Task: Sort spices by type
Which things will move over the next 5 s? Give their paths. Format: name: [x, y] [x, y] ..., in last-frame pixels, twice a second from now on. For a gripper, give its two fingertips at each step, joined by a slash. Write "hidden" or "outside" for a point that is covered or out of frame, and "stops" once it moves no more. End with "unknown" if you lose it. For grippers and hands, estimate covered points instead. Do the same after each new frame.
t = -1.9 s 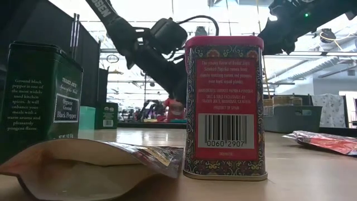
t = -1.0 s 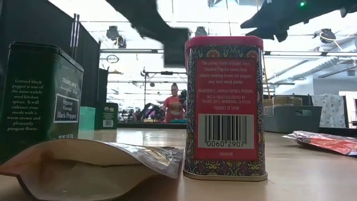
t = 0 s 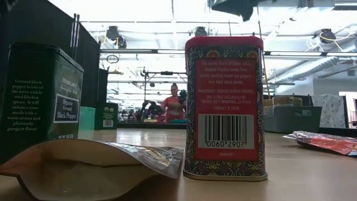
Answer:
robot's left gripper: outside outside outside outside outside outside outside outside [78, 22]/[65, 18] [77, 3]/outside [86, 5]/outside
robot's right gripper: outside/[212, 8] outside/[205, 2] outside/[203, 4] outside/[203, 4] outside/[202, 3] outside/[203, 4] outside/[203, 4] [197, 2]/[203, 15] [210, 24]/[214, 31] [222, 36]/[225, 46] [254, 39]/[260, 59]

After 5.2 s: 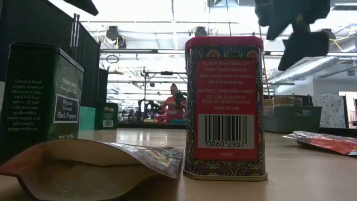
red spice pouch: [327, 143] [327, 143] [328, 142] [324, 139] [276, 65] [211, 2] [191, 4] [192, 7] [189, 9] [187, 10] [185, 10]
robot's left gripper: [96, 7]/outside [109, 9]/[104, 7] [101, 17]/[96, 17] [103, 16]/[99, 14] [104, 14]/[100, 12] outside outside outside outside outside outside
robot's right gripper: [269, 41]/[280, 68] [321, 67]/[335, 81] outside outside [277, 57]/[277, 57] outside outside outside outside outside outside

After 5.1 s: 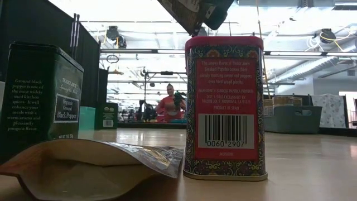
red spice pouch: [185, 10] [181, 11] [176, 13] [157, 25] [138, 37] [116, 53] [94, 69] [85, 80] [85, 88] [84, 90] [83, 92]
robot's left gripper: outside outside outside [156, 16]/[155, 16] [135, 28]/[136, 30] [100, 45]/[100, 47] [80, 63]/[80, 64] [78, 74]/[78, 75] [81, 76]/[81, 77] [81, 79]/[81, 81] [80, 81]/[80, 83]
robot's right gripper: outside outside outside/[192, 5] outside/[203, 3] outside/[214, 6] [212, 4]/[211, 13] [207, 22]/[206, 29] stops

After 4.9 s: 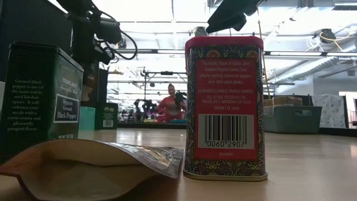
green spice tin with barcode: [107, 116] [107, 116] [107, 116] [107, 116] [107, 116] [107, 116] [107, 116] [107, 116] [107, 116] [107, 116] [106, 102]
robot's left gripper: [80, 81]/[80, 83] [77, 81]/[76, 85] [79, 73]/[81, 75] [110, 52]/[112, 51] [115, 71]/[118, 71] [105, 82]/[108, 84] [98, 83]/[103, 85] [98, 92]/[105, 96] [101, 99]/[108, 103] [102, 108]/[109, 112] [104, 111]/[106, 113]
robot's right gripper: [208, 24]/[207, 31] [208, 24]/[207, 30] [206, 12]/[204, 20] [227, 25]/[227, 32] [233, 14]/[232, 21] [234, 16]/[232, 22] [230, 29]/[230, 33] stops

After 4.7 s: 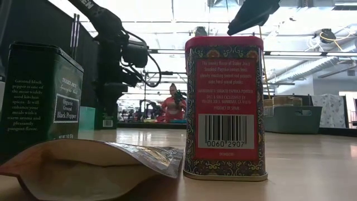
green spice tin with barcode: [107, 116] [106, 93] [98, 63] [77, 24] [61, 1] hidden hidden hidden hidden hidden hidden
robot's left gripper: [102, 110]/[107, 114] [106, 104]/[107, 106] [99, 59]/[97, 56] [84, 20]/[77, 8] outside outside outside outside outside outside outside
robot's right gripper: [229, 29]/[229, 34] [230, 30]/[230, 35] [230, 30]/[229, 35] [227, 27]/[227, 32] [226, 26]/[226, 30] [223, 22]/[223, 27] stops

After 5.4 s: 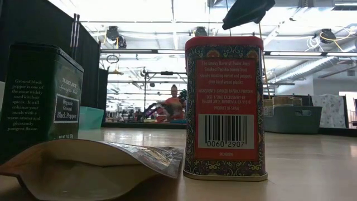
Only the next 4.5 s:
robot's right gripper: [223, 22]/[223, 28] [223, 23]/[223, 29] [223, 23]/[223, 29] [223, 23]/[223, 29] [223, 23]/[223, 28] [223, 23]/[223, 28] [223, 23]/[223, 29] [223, 23]/[223, 28] [223, 23]/[223, 28] [218, 16]/[218, 22]

